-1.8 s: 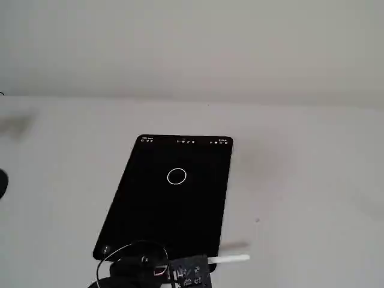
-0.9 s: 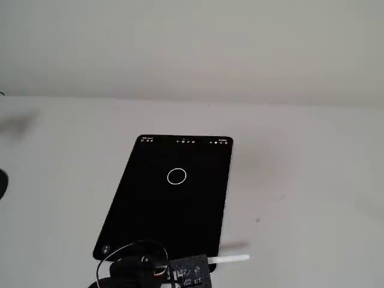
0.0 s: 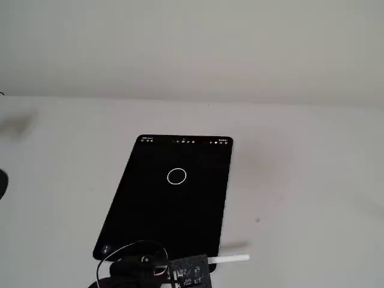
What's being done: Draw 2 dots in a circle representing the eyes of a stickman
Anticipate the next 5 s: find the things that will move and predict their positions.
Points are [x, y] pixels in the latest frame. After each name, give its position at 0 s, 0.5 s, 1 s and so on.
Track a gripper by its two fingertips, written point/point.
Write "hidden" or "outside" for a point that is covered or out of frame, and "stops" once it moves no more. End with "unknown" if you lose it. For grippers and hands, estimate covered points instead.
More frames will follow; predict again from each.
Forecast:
white stylus: [203, 261] [184, 206] [179, 181] [173, 156] [169, 136] [170, 137] [170, 137] [170, 137] [170, 138] [175, 136] [179, 135]
black robot gripper: [170, 260]/[170, 266] [157, 219]/[161, 225] [161, 198]/[167, 201] [166, 177]/[173, 177] [169, 160]/[177, 158] [170, 160]/[178, 159] [170, 160]/[178, 159] [170, 161]/[178, 160] [170, 162]/[178, 161] [173, 160]/[180, 160] [175, 159]/[183, 159]

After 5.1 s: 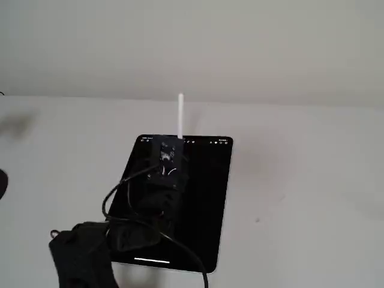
white stylus: [180, 134] [180, 135] [181, 136] [181, 136] [184, 135] [211, 103] [205, 173] [205, 227] [205, 251] [206, 254] [206, 257]
black robot gripper: [176, 158]/[184, 158] [176, 159]/[184, 159] [177, 159]/[185, 159] [177, 159]/[185, 159] [179, 158]/[187, 159] [184, 122]/[190, 128] [161, 174]/[162, 182] [165, 224]/[165, 231] [167, 246]/[167, 253] [168, 249]/[167, 256] [168, 252]/[168, 259]

